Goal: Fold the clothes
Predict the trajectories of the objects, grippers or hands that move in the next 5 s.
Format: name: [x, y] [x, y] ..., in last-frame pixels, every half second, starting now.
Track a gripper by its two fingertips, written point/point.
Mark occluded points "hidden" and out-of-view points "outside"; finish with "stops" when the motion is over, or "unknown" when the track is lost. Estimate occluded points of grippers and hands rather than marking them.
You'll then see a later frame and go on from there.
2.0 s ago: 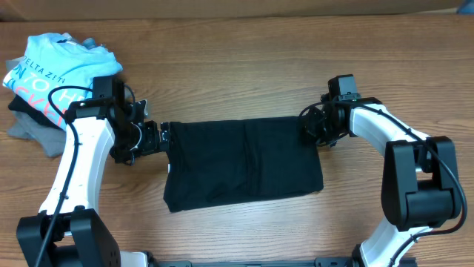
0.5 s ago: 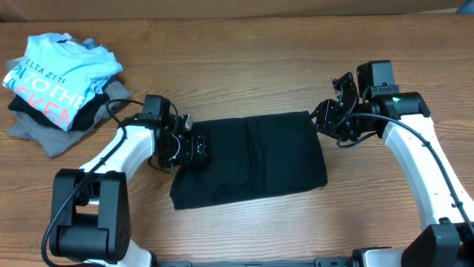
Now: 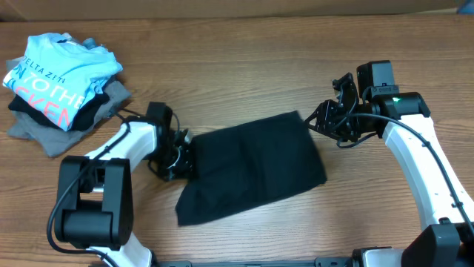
black T-shirt: [252, 168] [201, 158] [221, 165] [238, 174] [238, 174] [238, 174] [240, 175] [241, 176] [240, 175] [237, 173] [236, 172]
robot's left gripper: [192, 179]/[193, 178] [158, 138]/[158, 138] [214, 141]/[214, 141] [231, 151]/[231, 151] [231, 152]/[231, 152] [231, 152]/[231, 152] [231, 154]/[231, 154] [246, 159]/[255, 161] [237, 162]/[253, 165] [212, 152]/[226, 154] [203, 135]/[222, 138]
robot's right gripper: [305, 125]/[315, 129] [305, 125]/[315, 129] [305, 125]/[315, 128] [305, 125]/[315, 129] [298, 158]/[304, 161] [286, 180]/[287, 181] [278, 189]/[280, 192] [275, 184]/[277, 186] [275, 183]/[277, 187] [269, 160]/[275, 164] [250, 154]/[258, 153]

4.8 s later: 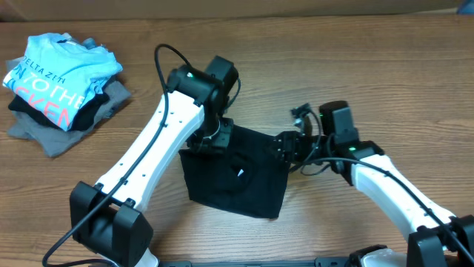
black T-shirt: [236, 172] [236, 172] [236, 172] [236, 172] [242, 171] stops
robot's left gripper: [204, 146]/[218, 148] [202, 137]/[221, 140] [202, 136]/[221, 140] [201, 136]/[222, 140] [201, 135]/[223, 139] [201, 134]/[220, 137] [180, 104]/[206, 106] [178, 104]/[204, 106] stops
robot's right gripper: [260, 149]/[267, 150] [248, 155]/[260, 154] [242, 158]/[255, 157] [251, 146]/[251, 146] [276, 134]/[280, 138] [249, 147]/[258, 150] [232, 166]/[237, 167] [231, 165]/[249, 167] [232, 172]/[232, 172] [272, 192]/[277, 194] [252, 165]/[266, 166]

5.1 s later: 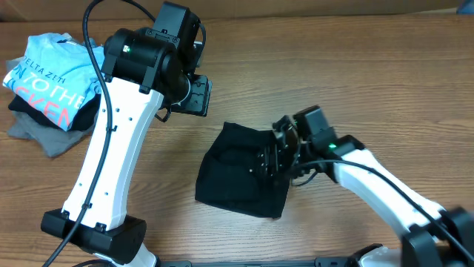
black T-shirt: [245, 171] [248, 171] [251, 174] [253, 177] [253, 177] [254, 176] [258, 174] [258, 174] [258, 174] [261, 174] [267, 174]
robot's right gripper: [248, 170]/[262, 172] [258, 205]/[258, 205] [271, 204]/[282, 207] [271, 146]/[285, 152] [266, 141]/[274, 145] [273, 145]/[273, 145] [290, 134]/[300, 140] [282, 165]/[293, 170] [265, 172]/[277, 177] [287, 179]/[287, 179] [297, 175]/[312, 182]

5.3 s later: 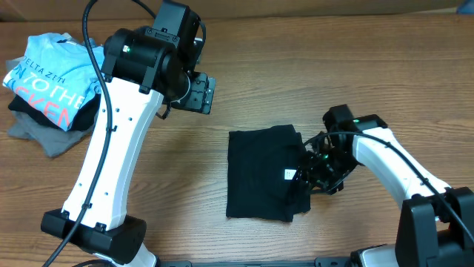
black T-shirt: [267, 174] [267, 174] [268, 173] [271, 172] [278, 170] stops
robot's left gripper: [170, 96]/[205, 101] [170, 96]/[206, 100] [170, 95]/[206, 100] [170, 93]/[207, 98] [174, 91]/[210, 97] [232, 114]/[244, 119] [254, 145]/[257, 146] [235, 140]/[237, 141] [240, 124]/[247, 126] [264, 141]/[265, 141] [244, 155]/[245, 156]
robot's right gripper: [291, 187]/[306, 193] [284, 206]/[298, 211] [288, 214]/[288, 214] [302, 194]/[302, 194] [315, 187]/[315, 187] [319, 186]/[319, 186] [322, 187]/[322, 187] [326, 183]/[337, 189] [326, 184]/[331, 187] [295, 192]/[296, 193] [288, 210]/[289, 211]

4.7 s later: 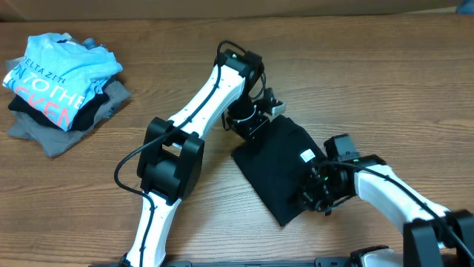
black T-shirt: [281, 168] [281, 170] [281, 170] [281, 170] [281, 170] [282, 171] [285, 177] [233, 107] [145, 62] [82, 45] [71, 60]
robot's left gripper: [259, 146]/[259, 146] [235, 148]/[237, 149] [237, 129]/[243, 130] [238, 120]/[256, 126] [241, 129]/[261, 137] [257, 151]/[273, 159] [267, 163]/[268, 163] [230, 115]/[231, 115] [120, 28]/[121, 28] [45, 56]/[46, 55] [6, 97]/[36, 73]
robot's right gripper: [287, 204]/[288, 204] [289, 211]/[289, 211] [289, 207]/[290, 208] [296, 171]/[297, 171] [293, 202]/[293, 202] [292, 200]/[292, 200] [290, 201]/[290, 201] [289, 166]/[289, 166] [290, 167]/[290, 167] [291, 171]/[291, 171] [292, 172]/[292, 172]

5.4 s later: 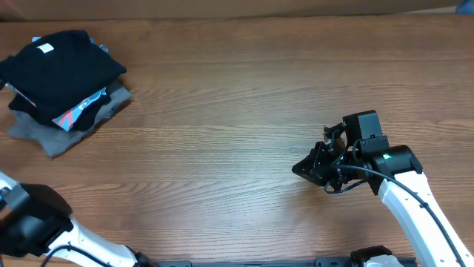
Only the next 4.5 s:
robot's left gripper: outside/[6, 77] [43, 89]/[43, 89] [41, 99]/[51, 89] [7, 83]/[54, 63] [40, 126]/[109, 128] [43, 168]/[116, 172] stops
robot's right gripper: [294, 171]/[294, 171] [294, 170]/[294, 170] [295, 172]/[295, 172] [302, 149]/[303, 149] [312, 122]/[343, 115] [314, 118]/[351, 106] [313, 129]/[350, 119] [322, 139]/[363, 124] [340, 127]/[386, 115] [339, 152]/[381, 145]

